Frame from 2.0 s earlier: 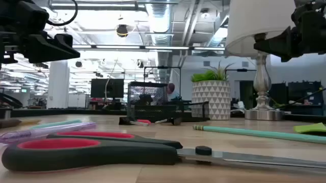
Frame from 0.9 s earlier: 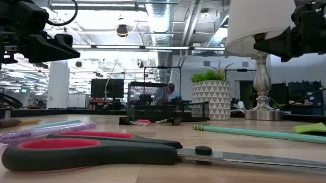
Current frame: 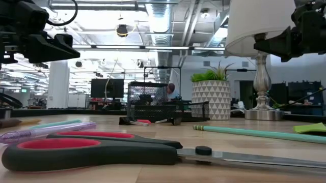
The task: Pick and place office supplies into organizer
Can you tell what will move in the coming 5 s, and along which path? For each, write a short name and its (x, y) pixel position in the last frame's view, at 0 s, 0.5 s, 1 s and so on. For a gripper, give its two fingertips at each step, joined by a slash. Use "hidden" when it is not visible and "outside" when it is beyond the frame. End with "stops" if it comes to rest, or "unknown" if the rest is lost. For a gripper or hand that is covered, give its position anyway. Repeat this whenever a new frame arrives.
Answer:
robot's left gripper: (79, 57)/(72, 58) (79, 57)/(72, 58) (79, 56)/(72, 56) (83, 37)/(77, 33) (91, 32)/(86, 27) (99, 70)/(101, 66) (56, 59)/(59, 48) outside outside outside outside
robot's right gripper: (254, 47)/(254, 47) (254, 47)/(254, 47) (254, 47)/(254, 47) (254, 47)/(254, 47) (253, 36)/(253, 36) (250, 47)/(251, 48) (250, 44)/(251, 47) (257, 15)/(258, 18) (261, 5)/(261, 9) stops

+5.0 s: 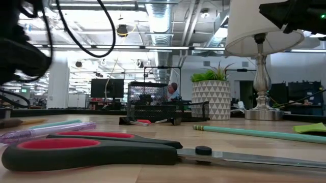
brown pen: (9, 123) (15, 125) (16, 125) (15, 125) (15, 125) (25, 121) (86, 83) (147, 56) (155, 70) (154, 90) (153, 95)
yellow pencil: (24, 123) (29, 123) (30, 123) (30, 123) (32, 122) stops
robot's left gripper: outside (27, 117)/(33, 118) (42, 109)/(50, 109) (26, 123)/(35, 124) (22, 134)/(33, 134) (38, 131)/(39, 131) (130, 71)/(130, 71) (164, 42)/(165, 42) (169, 61)/(170, 61) (159, 78)/(162, 78) (167, 60)/(171, 61)
robot's right gripper: (259, 7)/(260, 10) (259, 7)/(260, 10) (259, 8)/(259, 11) (257, 12)/(257, 15) (257, 13)/(257, 16) (257, 13)/(257, 16) (257, 12)/(257, 15) (257, 13)/(256, 17) stops

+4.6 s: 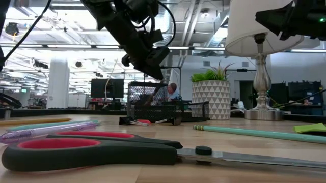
robot's left gripper: (159, 78)/(162, 78) (168, 50)/(172, 51) (104, 21)/(109, 21) (47, 84)/(53, 82) outside outside outside outside outside outside outside
robot's right gripper: (256, 15)/(256, 18) (256, 15)/(256, 18) (255, 18)/(254, 21) (256, 14)/(256, 17) (259, 9)/(259, 12) stops

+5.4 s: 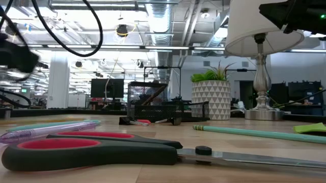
yellow pencil: (41, 121) (63, 110) (64, 112) (81, 98) (92, 92) (98, 89) (105, 85) (110, 82) (112, 83) (117, 79) (123, 73)
robot's left gripper: outside (13, 117)/(13, 117) (12, 117)/(12, 117) (25, 109)/(25, 109) (41, 98)/(41, 98) (61, 90)/(61, 90) (70, 84)/(70, 84) (70, 86)/(70, 86) (72, 87)/(72, 87) (77, 87)/(79, 85) (92, 33)/(95, 33)
robot's right gripper: (259, 7)/(260, 10) (256, 14)/(253, 17) (188, 36)/(186, 34) (124, 63)/(121, 57) (115, 74)/(112, 67) (119, 91)/(115, 84) (120, 95)/(117, 87) (118, 92)/(116, 86) (116, 88)/(116, 87) (114, 85)/(114, 84) (118, 77)/(118, 77)

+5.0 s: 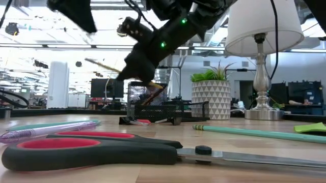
yellow pencil: (123, 73) (129, 42) (143, 55) (136, 68) (131, 75) (131, 83) stops
robot's left gripper: (92, 33)/(95, 33) (92, 10)/(95, 8) (92, 6)/(95, 5) (92, 6)/(95, 5) (92, 6)/(95, 5) (92, 6)/(95, 5) (85, 13)/(88, 11) (71, 64)/(76, 61) (101, 86)/(105, 82) (99, 118)/(103, 117) (99, 120)/(104, 120)
robot's right gripper: (118, 77)/(118, 77) (121, 41)/(121, 41) (136, 54)/(136, 55) (128, 65)/(128, 66) (124, 76)/(125, 76) (122, 74)/(125, 76) (122, 48)/(125, 49) (141, 18)/(143, 21) outside (162, 4)/(163, 7) (162, 5)/(163, 8)

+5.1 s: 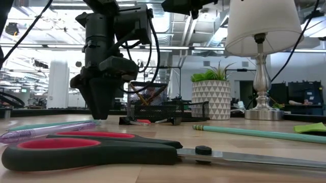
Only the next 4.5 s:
teal pen: (53, 125) (53, 125) (51, 125) (54, 124) (66, 113) (82, 90) (98, 67) (131, 50) (147, 65) (150, 80)
robot's left gripper: (97, 120)/(102, 120) (98, 120)/(105, 120) (92, 124)/(99, 125) (103, 124)/(103, 124) (123, 112)/(123, 112) (121, 112)/(121, 112) (132, 51)/(132, 51) (149, 17)/(149, 17) (160, 50)/(160, 50) (158, 67)/(159, 66)
robot's right gripper: (162, 6)/(164, 9) (163, 8)/(164, 11) (165, 13)/(166, 16) (165, 15)/(166, 18) (169, 20)/(170, 23) (178, 27)/(178, 33) (188, 21)/(188, 25) (189, 19)/(188, 23) (187, 21)/(187, 25) (188, 24)/(188, 28)

